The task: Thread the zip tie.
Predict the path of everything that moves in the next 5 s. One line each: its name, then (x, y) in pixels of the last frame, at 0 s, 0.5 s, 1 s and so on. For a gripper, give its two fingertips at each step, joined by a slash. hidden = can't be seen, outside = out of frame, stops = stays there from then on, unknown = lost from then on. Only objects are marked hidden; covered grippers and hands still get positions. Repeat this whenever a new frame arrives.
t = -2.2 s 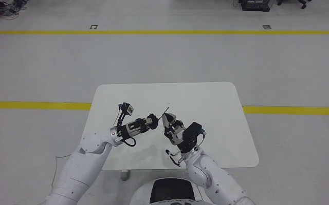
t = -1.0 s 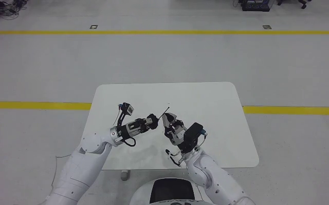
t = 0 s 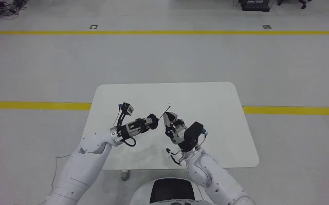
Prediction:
black zip tie: (164, 113) (164, 113) (164, 113) (164, 113) (163, 114) (162, 115) (161, 115) (161, 116) (160, 116) (159, 113) (146, 101)
short black zip tie: (156, 120) (156, 120) (156, 120) (156, 120) (156, 120) (156, 120) (156, 120) (156, 120) (156, 120) (154, 118) (145, 107)
robot's left gripper: (157, 119)/(157, 119) (157, 119)/(157, 119) (157, 119)/(157, 119) (157, 119)/(157, 119) (157, 119)/(157, 119) (157, 119)/(157, 119) (157, 119)/(157, 119) (157, 119)/(157, 119) (157, 119)/(157, 119) (157, 119)/(157, 119) (144, 103)/(144, 103)
robot's right gripper: (164, 113)/(164, 113) (165, 112)/(165, 112) (164, 113)/(164, 113) (164, 113)/(164, 113) (163, 114)/(163, 114) (162, 116)/(162, 115) (160, 117)/(160, 117) (159, 117)/(160, 117) (159, 117)/(160, 117) (159, 128)/(181, 112) (157, 134)/(181, 109)

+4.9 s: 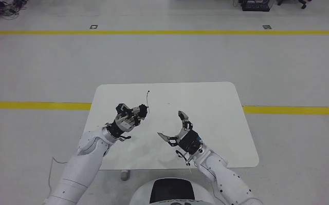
black zip tie: (148, 102) (142, 95) (144, 95) (145, 96) (151, 103) (151, 104) (151, 104) (151, 104) (151, 104) (152, 106) (154, 108)
short black zip tie: (146, 108) (141, 100) (143, 101) (145, 101) (150, 109) stops
robot's right gripper: (157, 135)/(181, 110) (156, 131)/(180, 106) (153, 128)/(177, 103) (152, 126)/(177, 102) (151, 125)/(174, 102) (154, 117)/(164, 107) (152, 118)/(161, 109) (150, 116)/(157, 110) (154, 111)/(154, 111) (158, 111)/(158, 111) (162, 111)/(162, 111)

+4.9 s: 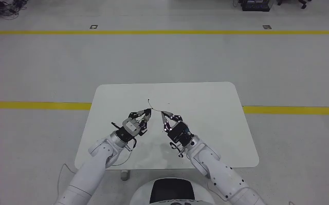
black zip tie: (154, 108) (156, 109) (158, 110) (160, 110) (158, 114) (155, 116) (161, 115) (162, 114) (161, 120) (158, 124) (158, 125)
short black zip tie: (150, 109) (150, 109) (150, 109) (151, 109) (151, 109) (151, 109) (151, 109) (151, 109) (151, 114) (148, 117) (147, 118)
robot's left gripper: (151, 109)/(151, 109) (151, 109)/(151, 109) (151, 109)/(151, 109) (151, 109)/(151, 109) (151, 109)/(151, 109) (151, 109)/(151, 109) (151, 109)/(151, 109) (151, 109)/(151, 109) (152, 114)/(152, 114) (147, 118)/(147, 118) (147, 118)/(147, 118)
robot's right gripper: (161, 111)/(161, 111) (164, 111)/(164, 111) (166, 111)/(166, 110) (169, 111)/(169, 110) (165, 114)/(165, 114) (159, 124)/(159, 124) (160, 127)/(160, 127) (174, 117)/(182, 111) (174, 121)/(198, 106) (181, 116)/(203, 108) (181, 116)/(203, 108)

